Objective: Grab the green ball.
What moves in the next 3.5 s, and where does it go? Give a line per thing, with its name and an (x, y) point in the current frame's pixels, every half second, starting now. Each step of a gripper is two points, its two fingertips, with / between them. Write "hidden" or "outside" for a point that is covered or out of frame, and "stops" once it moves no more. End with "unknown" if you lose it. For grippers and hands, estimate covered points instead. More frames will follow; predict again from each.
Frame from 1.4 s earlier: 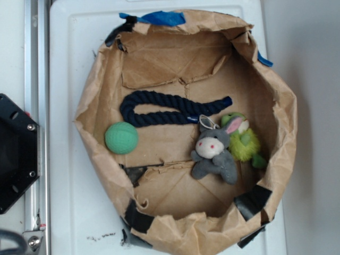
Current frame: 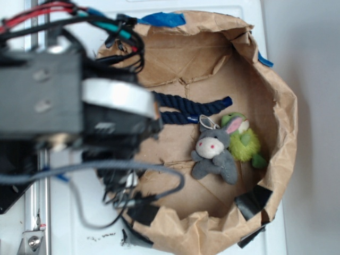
robot's right gripper: (120, 104)/(129, 163) (133, 100)/(141, 154) (135, 103)/(143, 154) (134, 113)/(141, 160) (132, 117)/(138, 161) (135, 125)/(139, 153) (138, 128)/(141, 150) (164, 124)/(168, 149)

